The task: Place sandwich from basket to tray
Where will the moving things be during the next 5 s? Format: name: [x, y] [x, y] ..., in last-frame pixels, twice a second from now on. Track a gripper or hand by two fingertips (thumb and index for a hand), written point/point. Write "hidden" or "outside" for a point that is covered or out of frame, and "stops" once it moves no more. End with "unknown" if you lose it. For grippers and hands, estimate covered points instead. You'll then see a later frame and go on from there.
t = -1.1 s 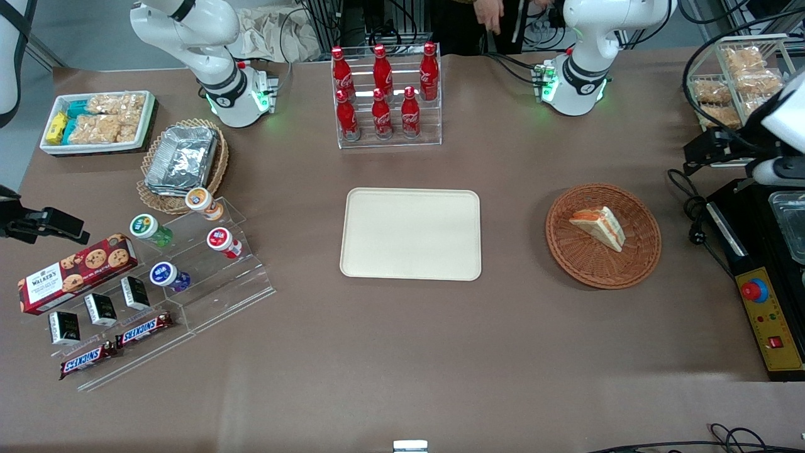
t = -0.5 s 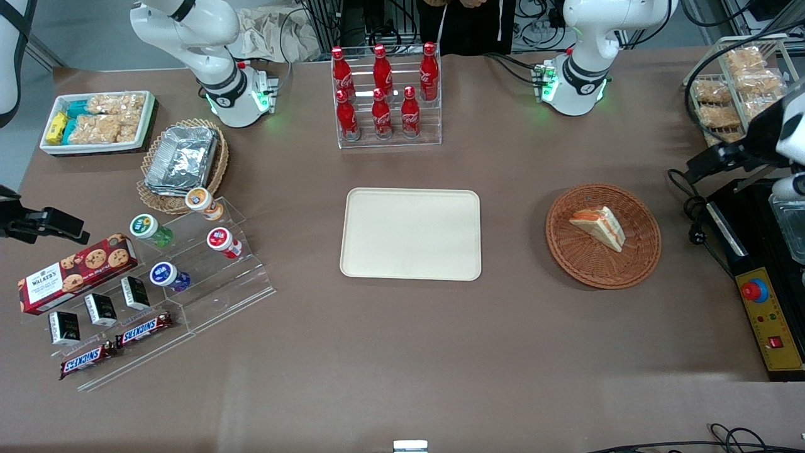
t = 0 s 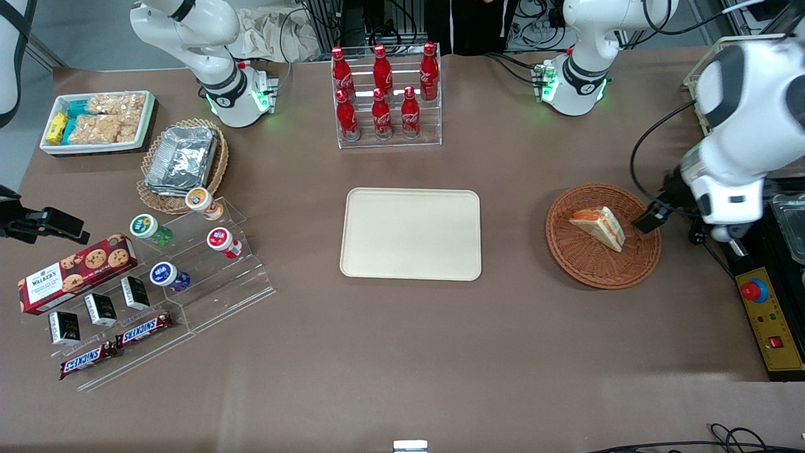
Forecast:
wrapped triangular sandwich: [600, 226] [600, 226] [600, 226] [600, 226] [602, 230] [606, 218] [567, 200] [507, 196] [487, 211] [466, 226] [460, 230]
human hand on the left: outside outside outside [439, 1]/[435, 6] [445, 3]/[441, 9] [441, 8]/[436, 18] [417, 12]/[412, 23] [396, 12]/[392, 23] [406, 11]/[401, 21] [416, 9]/[411, 19] [425, 9]/[421, 18]
human hand on the right: outside outside outside outside outside [419, 6]/[414, 20] [402, 6]/[397, 20] [381, 6]/[376, 20] [391, 6]/[386, 19] [400, 5]/[395, 18] [407, 5]/[402, 18]
gripper: [636, 227]/[660, 197] [616, 236]/[626, 204] [606, 236]/[614, 206] [600, 239]/[607, 213] [601, 234]/[603, 222] [609, 220]/[612, 213] [567, 192]/[574, 185] [491, 182]/[499, 178] [461, 205]/[469, 204] [458, 220]/[465, 219] [452, 226]/[467, 225]

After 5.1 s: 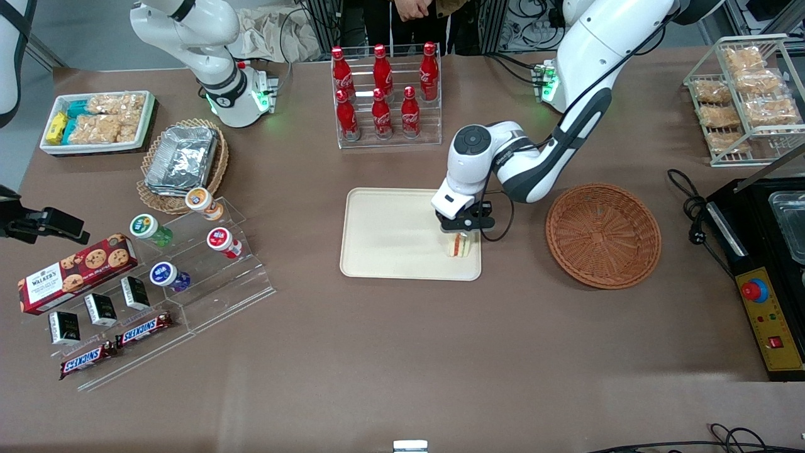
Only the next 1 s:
gripper: [451, 226]/[470, 225] [446, 224]/[481, 217] [492, 205]/[536, 191]

